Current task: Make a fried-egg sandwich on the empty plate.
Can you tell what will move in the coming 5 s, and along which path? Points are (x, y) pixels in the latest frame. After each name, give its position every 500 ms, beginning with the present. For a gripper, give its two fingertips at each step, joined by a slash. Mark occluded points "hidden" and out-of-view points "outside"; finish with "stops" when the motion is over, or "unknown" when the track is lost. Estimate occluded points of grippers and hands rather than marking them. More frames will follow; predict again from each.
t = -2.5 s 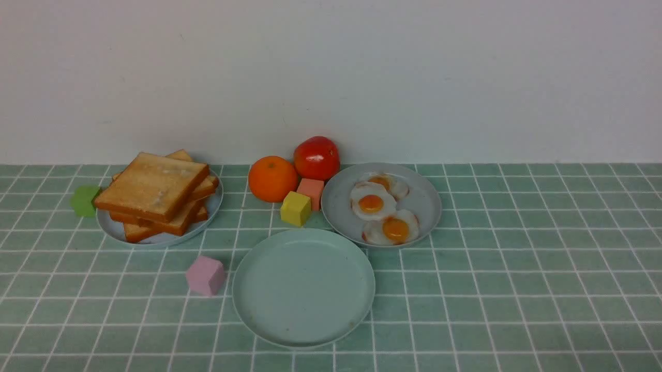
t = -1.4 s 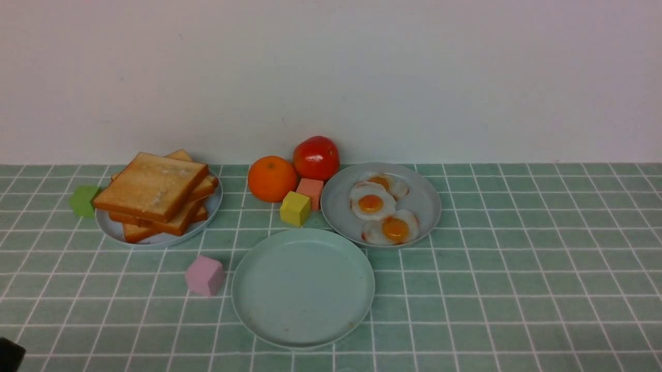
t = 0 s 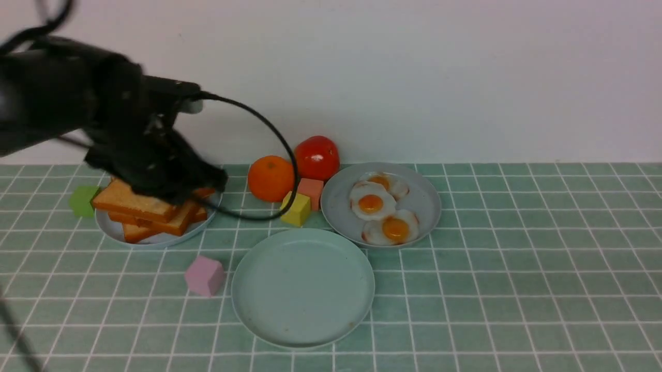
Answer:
toast slice: (152, 186) (152, 186) (152, 186) (152, 186) (161, 166) (276, 271) (299, 283) (305, 290) stops
robot's left gripper: (178, 200)/(178, 200) (162, 175)/(187, 182) (168, 173)/(196, 182) (173, 184)/(195, 193) (192, 154)/(200, 157) (313, 273)/(320, 281) (324, 271)/(336, 287) (305, 200)/(337, 219) (125, 241)/(125, 241) (114, 249)/(114, 249) (129, 246)/(129, 246)
robot's right gripper: outside outside outside outside outside outside outside (571, 262)/(606, 263) (428, 211)/(451, 217) (387, 194)/(407, 200) (382, 194)/(401, 201)

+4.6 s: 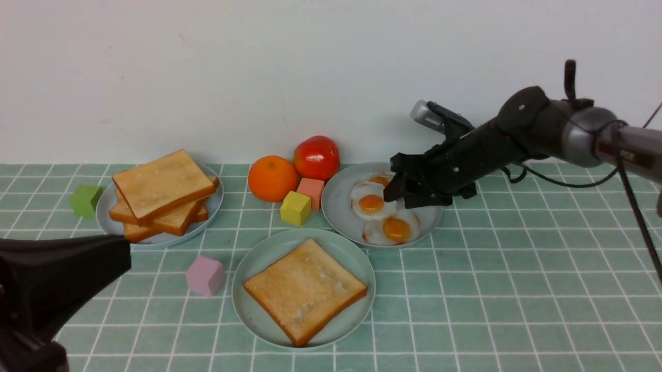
fried egg: (372, 202) (372, 202) (372, 202) (370, 203) (369, 198) (370, 187) (366, 186) (338, 224) (296, 278) stops
robot's left gripper: (121, 250)/(121, 250) (129, 246)/(129, 246) (129, 246)/(129, 246) (130, 246)/(130, 246) (130, 246)/(130, 247) (127, 247)/(127, 247) (84, 264)/(85, 265) (67, 272)/(68, 272) (67, 273)/(70, 274) (72, 279)/(75, 280) (180, 306)/(180, 306)
robot's right gripper: (385, 195)/(405, 201) (382, 193)/(401, 200) (376, 191)/(394, 197) (377, 193)/(396, 198) (373, 197)/(391, 203) (379, 193)/(382, 194) (389, 141)/(391, 142) (332, 230)/(335, 230) (309, 259)/(311, 260) (309, 258)/(326, 265) (437, 223)/(439, 223)

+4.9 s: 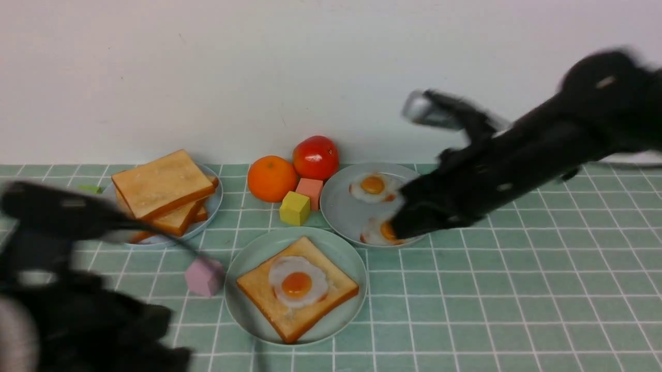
toast slice: (163, 184) (163, 184) (163, 184) (163, 184) (153, 184) (269, 248) (293, 270) (294, 274) stops
robot's left gripper: (159, 319)/(159, 319) (145, 194)/(146, 194) (139, 188)/(161, 206) (149, 197)/(166, 212) (144, 186)/(149, 189) (272, 268)/(276, 272) (294, 289)/(298, 293) (295, 288)/(318, 310) (263, 197)/(264, 197) (96, 335)/(96, 335) outside
robot's right gripper: (394, 230)/(402, 229) (560, 187)/(561, 186) (628, 273)/(630, 271) (618, 276)/(620, 274) (614, 278)/(617, 277) (622, 277)/(625, 275) (622, 280)/(625, 278) (621, 282)/(626, 279) (659, 281)/outside outside outside

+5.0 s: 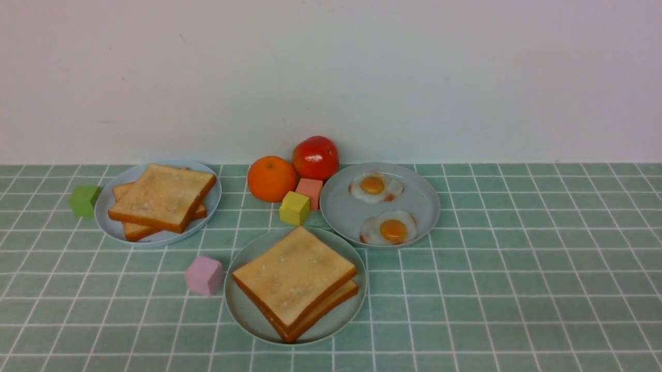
robot's left gripper: outside outside outside outside outside (37, 346)/(37, 346) outside stops

